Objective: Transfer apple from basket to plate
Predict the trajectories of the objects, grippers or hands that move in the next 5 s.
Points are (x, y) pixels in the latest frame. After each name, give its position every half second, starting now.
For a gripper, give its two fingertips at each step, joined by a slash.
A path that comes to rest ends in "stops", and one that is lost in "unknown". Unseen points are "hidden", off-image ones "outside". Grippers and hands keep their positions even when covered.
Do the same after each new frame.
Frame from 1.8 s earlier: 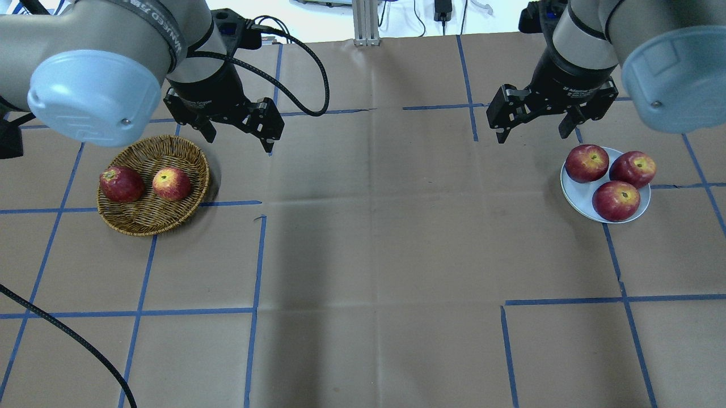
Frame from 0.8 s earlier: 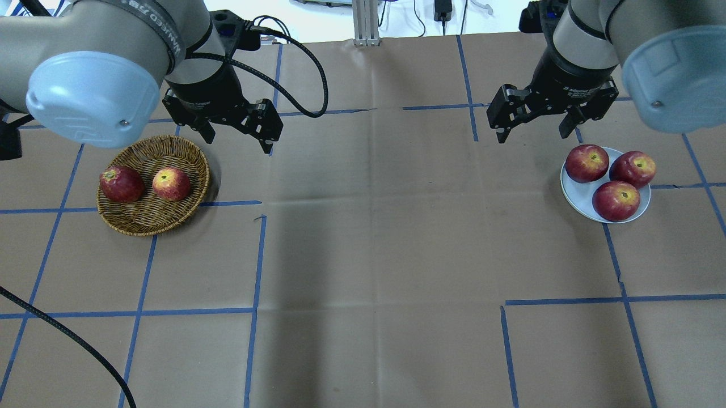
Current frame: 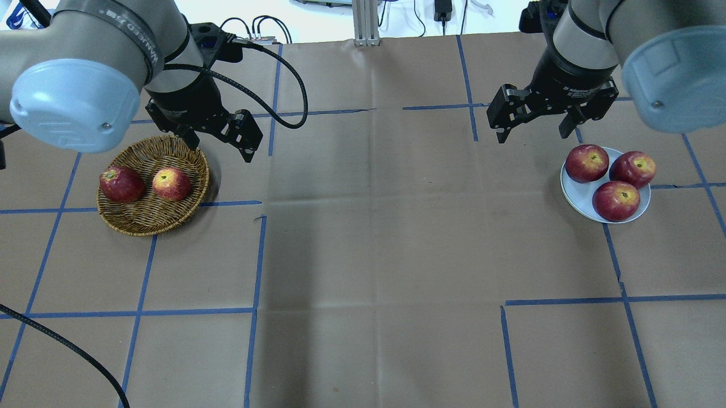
red-yellow apple: (171, 184) (171, 184) (171, 184) (171, 184) (171, 184) (175, 176) (179, 166) (231, 150) (319, 151) (366, 173) (376, 189)
robot's left gripper: (198, 146)/(248, 157) (168, 156)/(214, 167) (147, 162)/(186, 172) (147, 161)/(183, 172) (153, 169)/(185, 182) (155, 181)/(183, 191) (163, 174)/(181, 180) (223, 150)/(245, 153) (324, 150)/(347, 151) (368, 176)/(389, 178) (366, 190)/(388, 191)

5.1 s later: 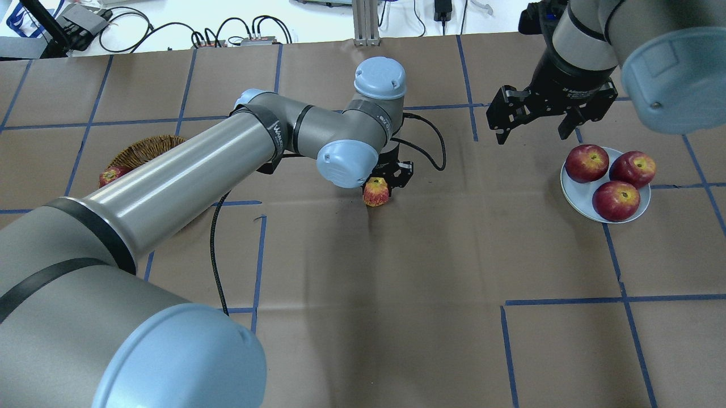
red-yellow apple: (375, 190) (374, 189) (374, 189) (374, 189) (374, 189) (374, 189) (374, 189) (374, 189) (387, 177) (434, 162) (516, 163)
robot's left gripper: (365, 190)/(388, 191) (354, 182)/(394, 184) (310, 146)/(356, 146) (219, 130)/(274, 130) (162, 134)/(221, 138) (159, 129)/(217, 135) (157, 125)/(215, 131) (158, 124)/(216, 129) (156, 117)/(215, 123) stops
robot's right gripper: (501, 138)/(559, 134) (501, 138)/(559, 134) (501, 138)/(558, 134) (497, 136)/(555, 132) (421, 128)/(474, 126) (359, 148)/(403, 147) (355, 173)/(395, 173) (359, 182)/(393, 182) (370, 173)/(391, 173) (429, 144)/(452, 143) (555, 132)/(580, 128)

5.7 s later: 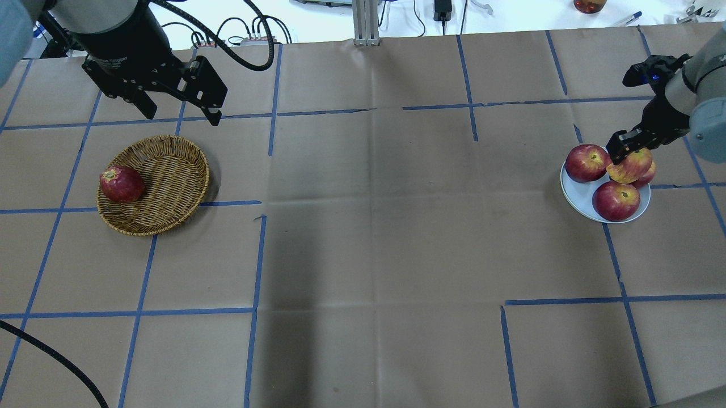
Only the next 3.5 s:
robot's right gripper: (615, 158)/(636, 153) (613, 160)/(634, 155) (613, 159)/(635, 154) (615, 148)/(658, 136) (585, 117)/(634, 106) (522, 131)/(578, 126) (499, 138)/(558, 134) (501, 137)/(560, 133)

